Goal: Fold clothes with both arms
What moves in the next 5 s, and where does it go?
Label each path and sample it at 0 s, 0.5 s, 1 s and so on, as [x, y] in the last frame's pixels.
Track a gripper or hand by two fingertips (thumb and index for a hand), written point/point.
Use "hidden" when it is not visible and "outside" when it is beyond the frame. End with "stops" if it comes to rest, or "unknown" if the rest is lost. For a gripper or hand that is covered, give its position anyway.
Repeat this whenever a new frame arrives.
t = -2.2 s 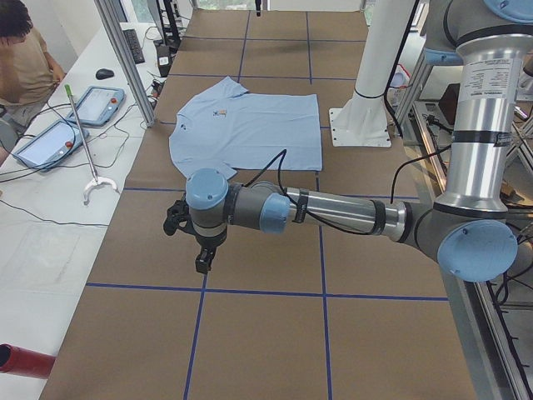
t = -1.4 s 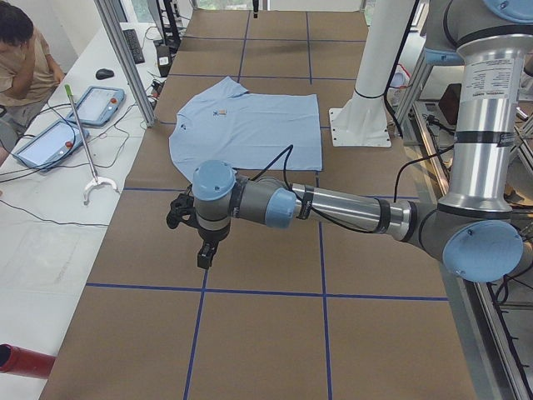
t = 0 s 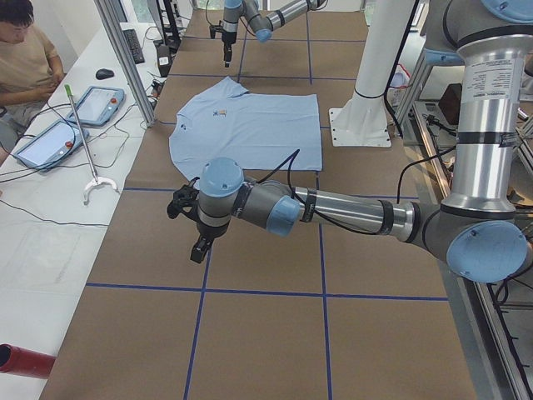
hand on the left: [53, 81]/[59, 84] [44, 65]/[51, 66] [35, 50]/[44, 49] [39, 55]/[48, 55] [42, 61]/[51, 62] [46, 66]/[55, 69] [51, 73]/[60, 78] [53, 69]/[62, 74] [54, 63]/[64, 70] [54, 68]/[63, 74] [53, 73]/[63, 77]
hand on the right: [57, 78]/[61, 83] [49, 66]/[50, 65] [42, 55]/[39, 48] [41, 59]/[36, 54] [40, 62]/[34, 60] [39, 65]/[31, 64] [39, 67]/[31, 65] [40, 64]/[35, 59] [42, 61]/[40, 53] [46, 64]/[49, 63] [50, 68]/[59, 72]
robot's left gripper: [200, 258]/[216, 232] [200, 258]/[216, 232] [201, 256]/[216, 230] [201, 255]/[216, 229] [201, 255]/[216, 229] [200, 253]/[216, 227] [195, 245]/[211, 220] [194, 241]/[210, 216] [193, 239]/[209, 215] [196, 235]/[211, 210] [197, 233]/[212, 208]
robot's right gripper: [228, 68]/[227, 62] [227, 74]/[226, 67] [229, 78]/[228, 71] [230, 79]/[230, 74] [230, 79]/[230, 79] [224, 84]/[224, 84] [218, 94]/[218, 94] [217, 101]/[217, 100] [216, 101]/[215, 95] [214, 97]/[213, 90] [219, 91]/[217, 84]

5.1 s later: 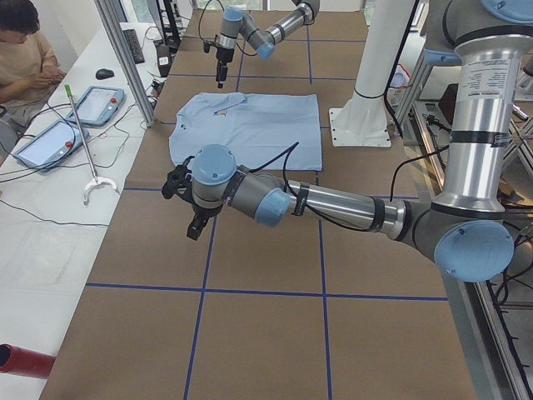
hand on the left: [53, 74]/[62, 78] [52, 71]/[61, 76] [51, 67]/[60, 73] [48, 67]/[57, 73] [43, 69]/[52, 76] [42, 74]/[51, 82] [43, 76]/[52, 83] [46, 77]/[54, 83] [48, 78]/[56, 83] [51, 77]/[59, 81] [52, 75]/[60, 78]
hand on the right: [51, 68]/[61, 74] [46, 66]/[49, 70] [42, 64]/[38, 65] [38, 63]/[31, 62] [35, 63]/[28, 58] [34, 67]/[26, 66] [38, 69]/[32, 71] [43, 71]/[42, 75] [49, 73]/[52, 79] [50, 73]/[54, 79] [51, 70]/[56, 77]
robot's left gripper: [197, 232]/[211, 206] [197, 203]/[210, 180] [196, 195]/[205, 173] [201, 199]/[208, 180] [205, 199]/[210, 182] [198, 195]/[202, 180] [202, 195]/[205, 181] [204, 196]/[206, 184] [205, 191]/[205, 189] [204, 180]/[204, 180] [215, 146]/[215, 146]
robot's right gripper: [221, 88]/[219, 82] [232, 71]/[230, 65] [243, 54]/[243, 50] [250, 49]/[251, 44] stops

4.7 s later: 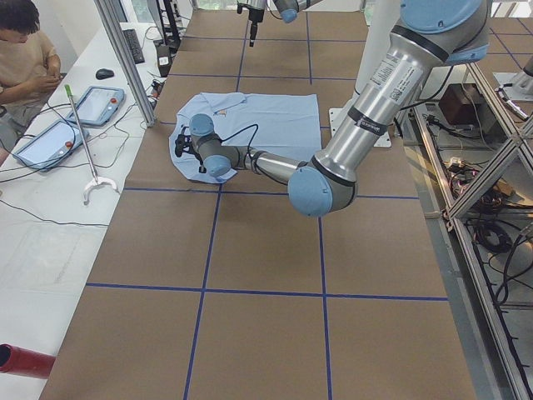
hand on the left: [52, 77]/[60, 81] [52, 74]/[60, 77] [52, 71]/[61, 73] [52, 68]/[61, 68] [51, 70]/[59, 73] [49, 68]/[58, 70] [48, 64]/[56, 67] [46, 61]/[54, 63] stops
hand on the right: [50, 72]/[54, 79] [51, 69]/[57, 75] [52, 65]/[60, 70] [53, 61]/[62, 66] [56, 66]/[66, 70] [53, 64]/[58, 67] [50, 62]/[48, 62] [46, 59]/[38, 58] [47, 58]/[44, 59] [50, 57]/[52, 62] [53, 57]/[60, 64]
robot's left gripper: [206, 167]/[206, 167] [217, 139]/[217, 139] [213, 139]/[213, 139] [212, 140]/[214, 132] [227, 143]/[231, 124] [244, 136]/[245, 117] [251, 137]/[251, 117] stops
robot's right gripper: [252, 48]/[253, 43] [253, 48]/[254, 44] [254, 48]/[254, 44] [253, 48]/[254, 44] [262, 54]/[264, 51] [286, 73]/[289, 69] [301, 89]/[305, 83] [308, 96]/[312, 91] [310, 98]/[314, 93] [312, 99]/[315, 95] [315, 97]/[315, 97]

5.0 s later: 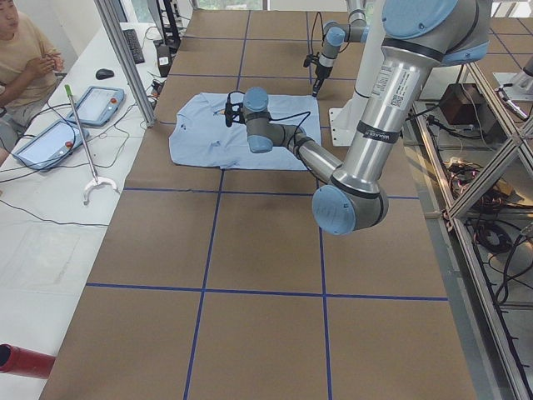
hand on the left: [47, 57]/[56, 60] [51, 61]/[60, 63] [54, 64]/[63, 67] [54, 66]/[63, 69] [54, 68]/[62, 72] stops
robot's left gripper: [250, 137]/[249, 117] [258, 135]/[256, 115] [284, 140]/[280, 122] [295, 150]/[291, 133] [305, 161]/[300, 145] [315, 170]/[309, 155] [319, 172]/[313, 158] [320, 170]/[317, 162] [324, 160]/[324, 160] [329, 154]/[329, 154] [326, 147]/[326, 147]
robot's right gripper: [315, 98]/[315, 97] [316, 96]/[316, 96] [316, 93]/[316, 93] [316, 93]/[316, 93] [316, 93]/[316, 93] [316, 93]/[316, 93] [316, 93]/[316, 93] [316, 93]/[316, 93] [316, 93]/[316, 93] [317, 90]/[317, 90] [318, 84]/[318, 84]

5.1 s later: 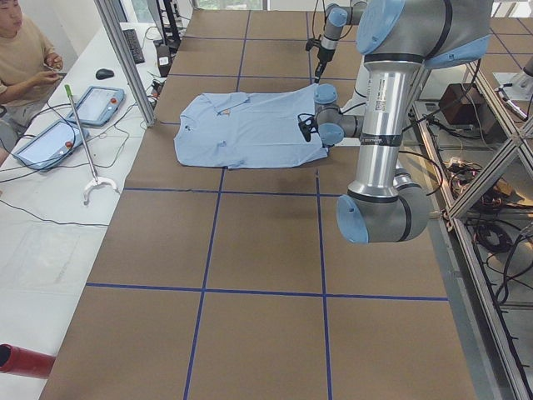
light blue T-shirt: [252, 129] [243, 129] [234, 129] [226, 128] [221, 129] stops
robot's left gripper: [323, 146]/[323, 146] [290, 140]/[290, 140] [257, 133]/[257, 133] [225, 141]/[225, 141] [203, 146]/[203, 146] [188, 150]/[188, 150] [185, 153]/[185, 152] [182, 156]/[182, 151] [175, 158]/[175, 148] stops
robot's right gripper: [316, 83]/[316, 83] [298, 80]/[298, 80] [266, 76]/[266, 76] [233, 78]/[233, 78] [214, 81]/[214, 81] [206, 80]/[206, 80] [206, 82]/[206, 82] [203, 84]/[204, 82] [216, 85]/[219, 81] [243, 91]/[247, 85] [252, 94]/[256, 88]

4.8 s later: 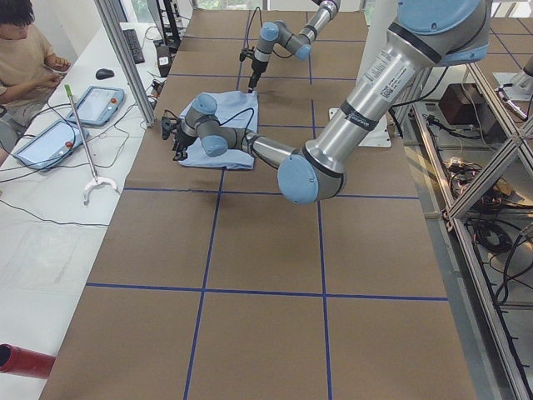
light blue T-shirt: [218, 130] [218, 130] [220, 129] [222, 128] [242, 122] [261, 116] [277, 111] stops
robot's left gripper: [175, 160]/[175, 151] [175, 161]/[174, 151] [173, 161]/[173, 151] [173, 152]/[172, 142] [199, 139]/[199, 127] [235, 135]/[235, 116] [244, 133]/[242, 113] [261, 135]/[256, 116] [278, 144]/[271, 128] [283, 151]/[276, 138] [281, 152]/[278, 146]
robot's right gripper: [251, 93]/[255, 87] [253, 95]/[257, 90] [256, 94]/[256, 94] [264, 88]/[264, 88] [295, 84]/[295, 84] [321, 79]/[321, 79] [337, 85]/[339, 80] [316, 82]/[322, 76] [283, 77]/[292, 73] [279, 77]/[288, 73] [279, 78]/[288, 74]

